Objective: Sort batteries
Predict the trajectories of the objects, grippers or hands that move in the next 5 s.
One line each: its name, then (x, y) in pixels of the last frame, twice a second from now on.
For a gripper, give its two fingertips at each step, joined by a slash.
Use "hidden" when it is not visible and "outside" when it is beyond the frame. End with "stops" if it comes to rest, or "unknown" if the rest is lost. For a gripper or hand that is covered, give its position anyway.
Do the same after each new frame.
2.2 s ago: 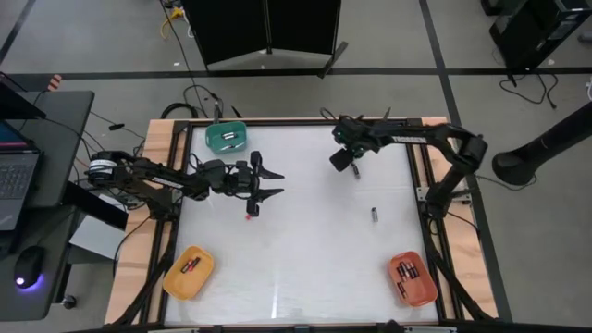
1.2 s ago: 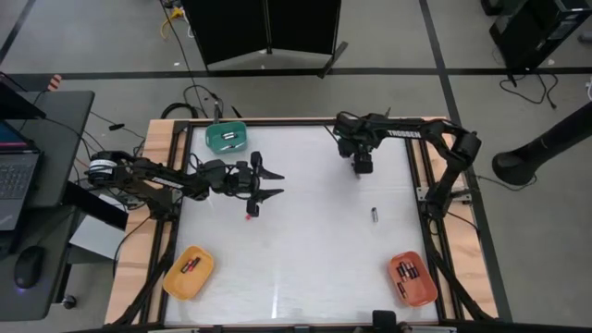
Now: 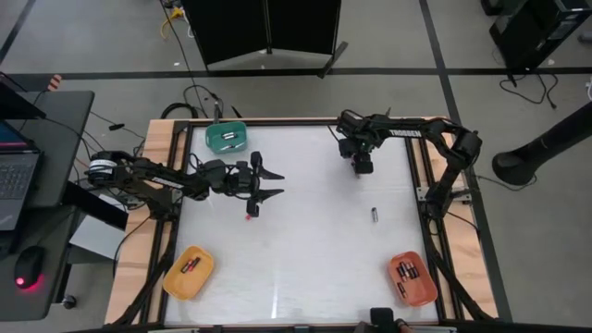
dark battery with red end: hidden hidden (352, 165) (336, 159) (314, 165) (308, 180) (306, 184) (306, 183) (306, 183) (296, 181) hidden
robot's left gripper: (285, 178)/(284, 190) (285, 178)/(284, 190) (285, 178)/(284, 190) (284, 173)/(285, 184) (288, 171)/(288, 182) (302, 177)/(302, 190) (310, 179)/(309, 192) (310, 182)/(309, 187) (310, 182)/(309, 185) (299, 180)/(298, 184) (258, 211)/(259, 214)
robot's right gripper: (358, 159)/(357, 152) (358, 162)/(358, 156) (359, 156)/(359, 153) (341, 153)/(342, 151) (308, 173)/(308, 170) (305, 185)/(305, 181) (305, 186)/(305, 183) (305, 186)/(305, 183) (305, 188)/(305, 178) (312, 182)/(315, 169) (314, 181)/(314, 180)

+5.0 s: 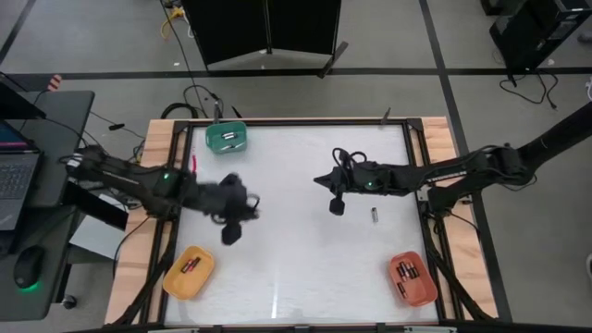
robot's left gripper: (258, 211)/(259, 214) (212, 250)/(214, 253) (202, 263)/(204, 265) (201, 263)/(204, 266) (201, 258)/(205, 261) (203, 250)/(207, 255) (226, 233)/(226, 233) (266, 220)/(266, 220) (277, 194)/(277, 194) (283, 199)/(283, 199) (283, 199)/(283, 200)
robot's right gripper: (314, 181)/(314, 180) (315, 183)/(315, 182) (315, 183)/(315, 183) (315, 183)/(315, 183) (315, 185)/(315, 181) (317, 185)/(319, 178) (342, 180)/(345, 174) (357, 184)/(361, 179) (367, 185)/(372, 182) (368, 210)/(375, 206) (375, 224)/(383, 220)

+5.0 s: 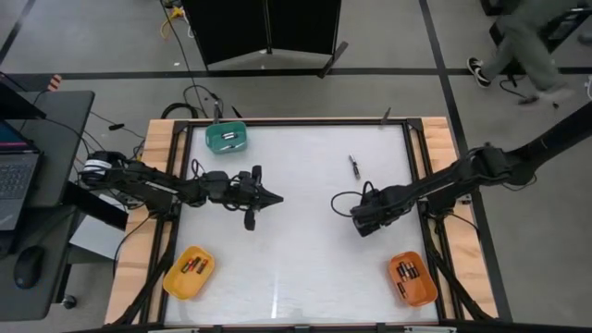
silver battery: hidden hidden hidden hidden hidden (305, 198) (303, 199) (304, 200) (300, 192) (293, 179) hidden
robot's left gripper: (283, 199)/(283, 200) (283, 197)/(283, 197) (283, 197)/(283, 197) (283, 191)/(283, 191) (282, 182)/(282, 183) (285, 190)/(283, 197) (307, 195)/(304, 204) (309, 199)/(307, 203) (304, 191)/(303, 195) (282, 161)/(282, 165) (244, 134)/(245, 137)
robot's right gripper: (375, 224)/(383, 220) (375, 223)/(382, 220) (375, 221)/(381, 218) (375, 217)/(378, 216) (334, 210)/(336, 208) (305, 203)/(306, 199) (305, 203)/(306, 199) (304, 203)/(305, 200) (305, 202)/(308, 193) (311, 196)/(315, 187) (316, 190)/(316, 189)

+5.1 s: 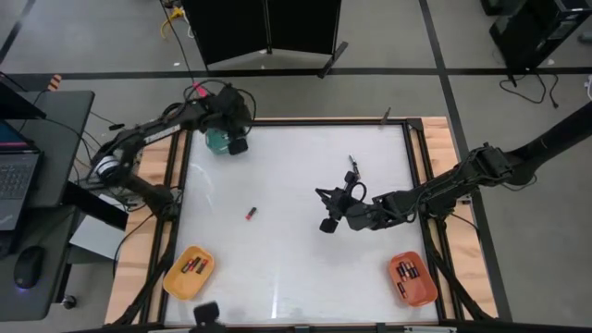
robot's left gripper: (243, 129)/(244, 132) (235, 135)/(236, 138) (233, 135)/(235, 140) (235, 122)/(237, 126) (258, 135)/(258, 135) (262, 164)/(262, 164) stops
robot's right gripper: (316, 190)/(316, 190) (318, 190)/(318, 190) (318, 190)/(319, 190) (324, 187)/(324, 186) (350, 180)/(351, 180) (355, 176)/(360, 173) (353, 172)/(360, 169) (353, 176)/(359, 174) (357, 174)/(360, 172) (354, 186)/(357, 184) (377, 250)/(380, 249)

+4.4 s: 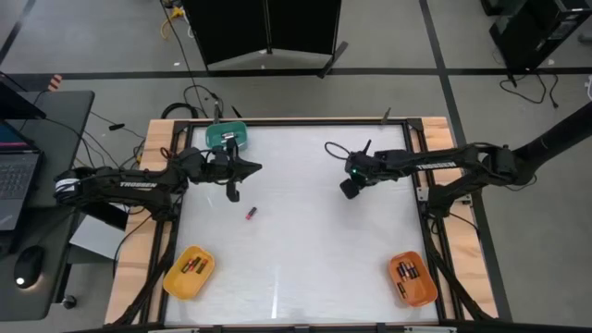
robot's left gripper: (262, 166)/(262, 167) (262, 165)/(262, 166) (262, 165)/(262, 165) (262, 164)/(262, 165) (262, 164)/(262, 165) (262, 165)/(262, 165) (263, 164)/(263, 164) (263, 182)/(263, 183) (245, 203)/(245, 205) (249, 213)/(254, 220) (247, 209)/(254, 217)
robot's right gripper: (354, 181)/(356, 179) (368, 234)/(371, 232) (410, 281)/(414, 280) (414, 275)/(417, 274) (409, 274)/(413, 273) (418, 283)/(425, 276) (390, 243)/(391, 242) (329, 206)/(329, 206) (324, 202)/(324, 202) stops

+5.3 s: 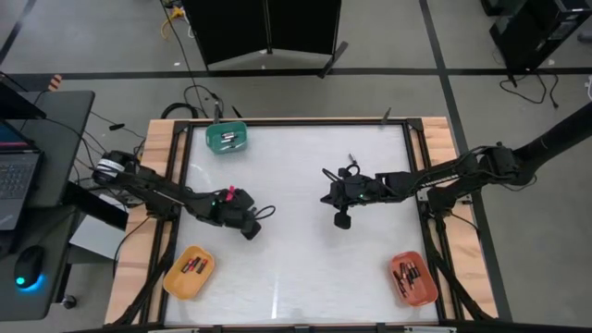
yellow tray: (189, 272) (189, 272) (189, 272) (189, 272) (189, 272) (186, 272) (190, 271) (196, 269) (201, 268) stops
robot's left gripper: (247, 210)/(252, 216) (245, 215)/(246, 218) (207, 248)/(208, 251) (190, 269)/(192, 270) (196, 262)/(198, 264) (192, 268)/(197, 271) (195, 260)/(202, 266) (215, 260)/(215, 260) (225, 268)/(226, 269) (222, 265)/(222, 265) (257, 238)/(257, 238)
robot's right gripper: (321, 201)/(321, 201) (320, 201)/(320, 200) (320, 199)/(320, 199) (319, 197)/(319, 197) (319, 197)/(319, 197) (319, 198)/(319, 197) (317, 197)/(318, 193) (318, 195)/(318, 195) (317, 196)/(318, 194) (320, 182)/(322, 176) (335, 169)/(335, 168)

